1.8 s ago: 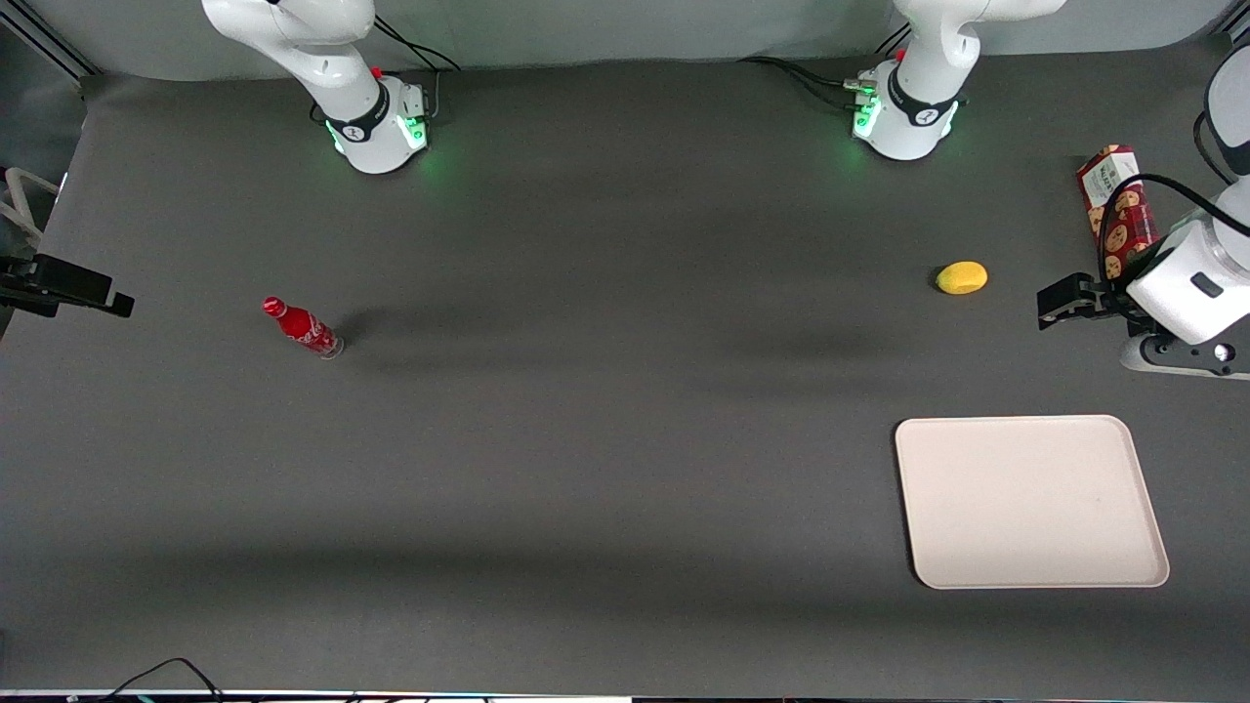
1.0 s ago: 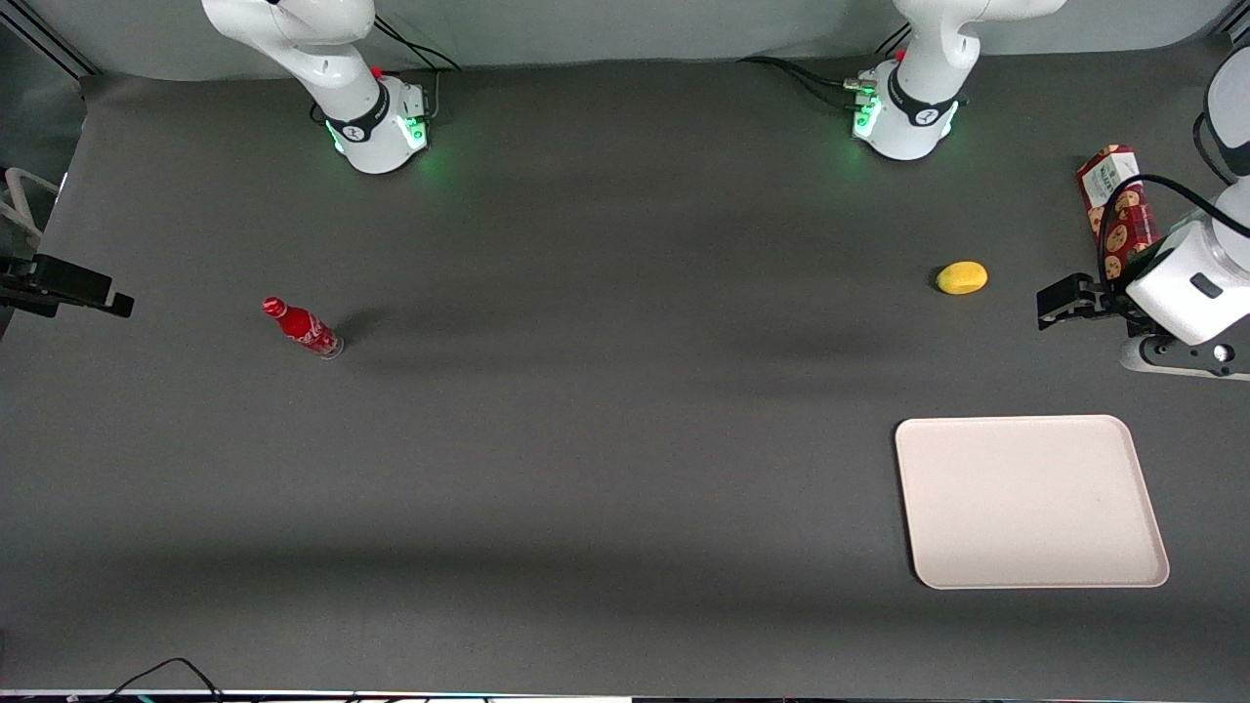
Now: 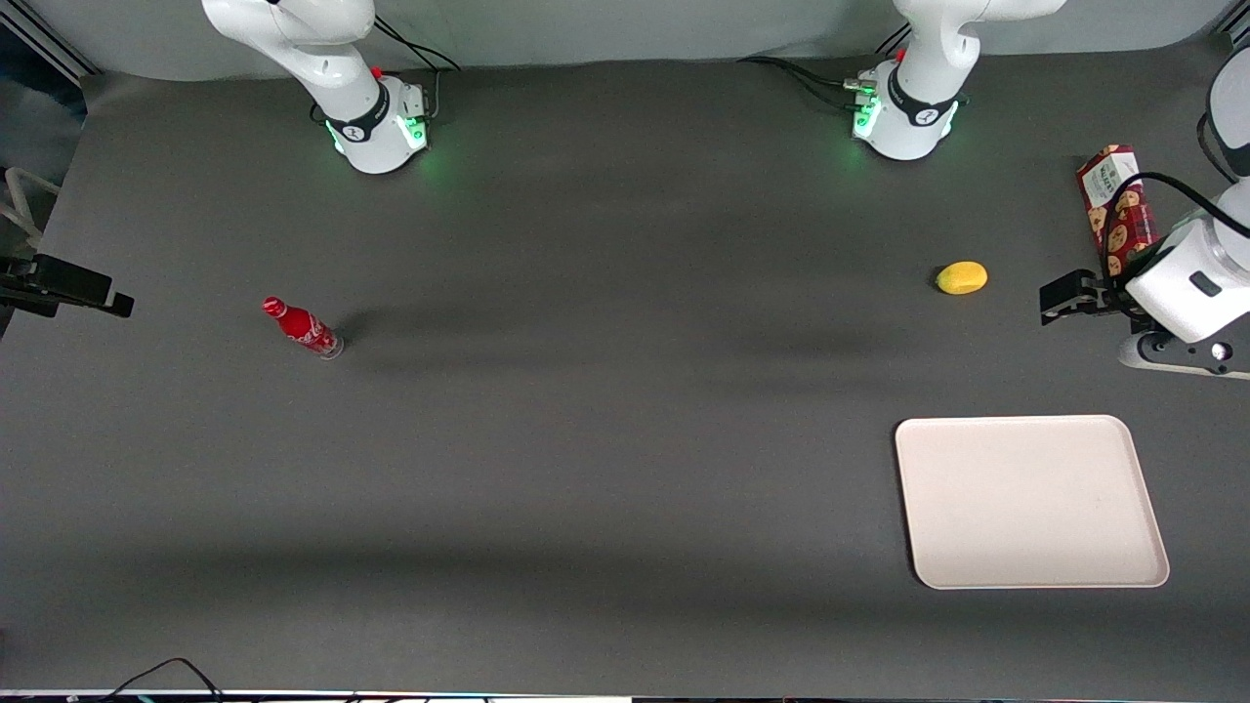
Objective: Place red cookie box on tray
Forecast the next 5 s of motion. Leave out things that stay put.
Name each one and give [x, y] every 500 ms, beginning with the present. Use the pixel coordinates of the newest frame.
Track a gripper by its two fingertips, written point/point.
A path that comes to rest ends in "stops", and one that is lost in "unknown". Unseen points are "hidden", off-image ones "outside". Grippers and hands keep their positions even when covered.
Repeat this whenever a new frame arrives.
red cookie box: [1119, 213] [1119, 213] [1119, 213] [1119, 213] [1119, 213] [1119, 213] [1119, 213] [1119, 213] [1134, 215] [1172, 219] [1210, 224]
gripper: [1050, 322]/[1132, 330] [1138, 309]/[1224, 318] [1193, 272]/outside [1176, 218]/[1245, 225] [1158, 213]/[1220, 224] [1151, 222]/[1212, 231] [1139, 212]/[1194, 215] [1118, 209]/[1167, 208] [1114, 217]/[1141, 215] [1126, 221]/[1130, 221] [1189, 237]/[1193, 237]

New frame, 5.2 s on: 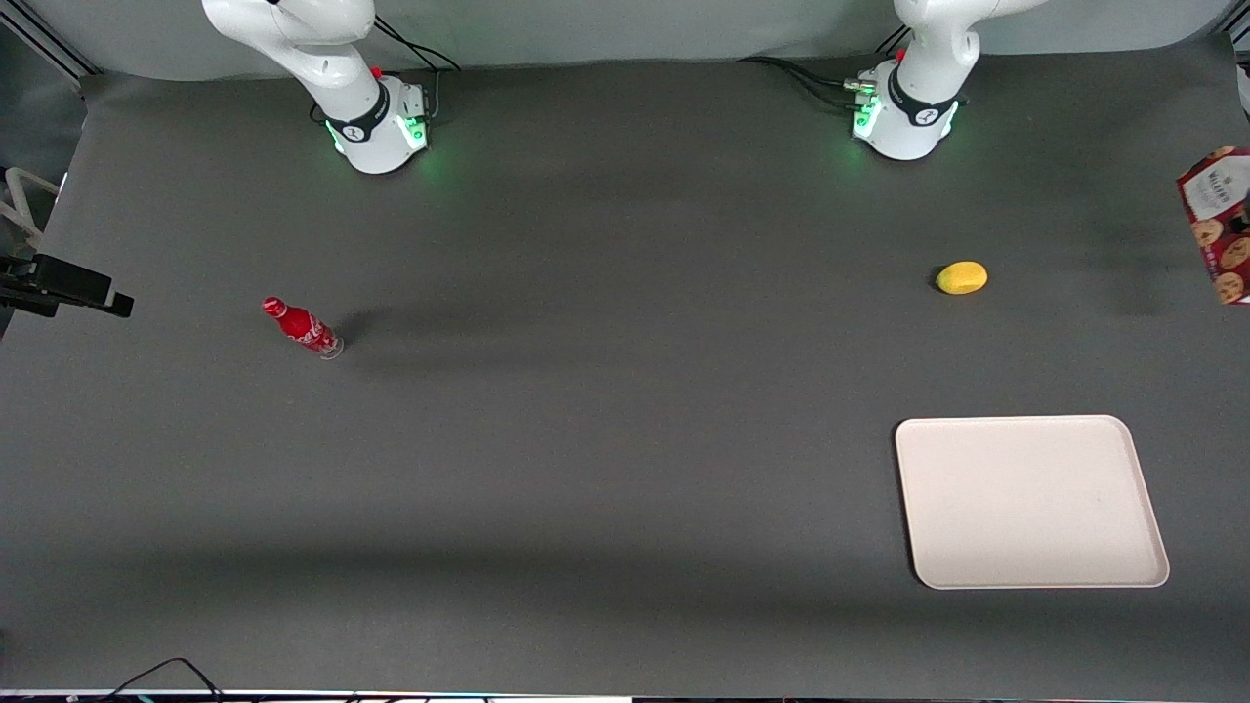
red cookie box: [1228, 227] hidden hidden [1247, 275] [1230, 376] [1179, 467] [1145, 500] [1128, 499] stops
gripper: [1243, 229]/[1247, 230] outside outside outside [1238, 387]/[1243, 387] [1178, 484]/[1183, 484] [1138, 503]/[1141, 502] [1118, 501]/[1122, 501] [1121, 499]/[1125, 499] [1102, 499]/[1142, 497] [1107, 501]/[1166, 499]

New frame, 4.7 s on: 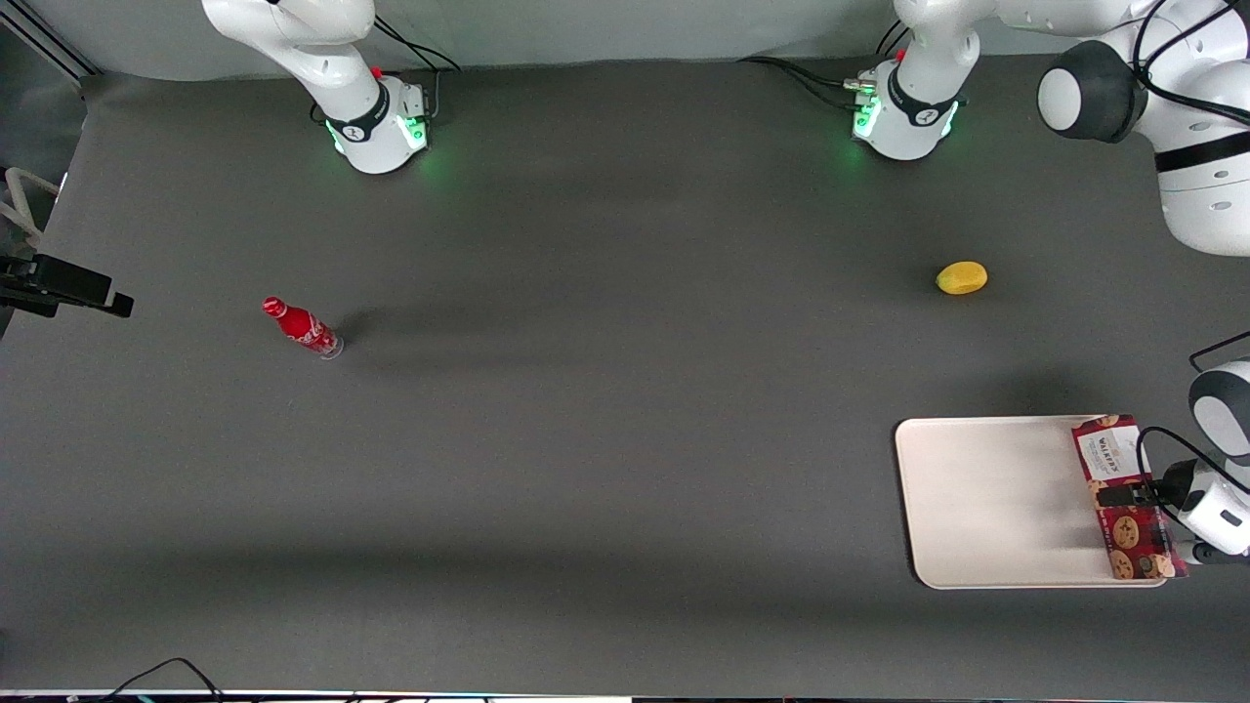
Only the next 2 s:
gripper: [1100, 501]/[1156, 498] [1119, 495]/[1185, 496] [1134, 424]/[1210, 423] [1105, 350]/[1185, 351] [1111, 302]/[1201, 304]

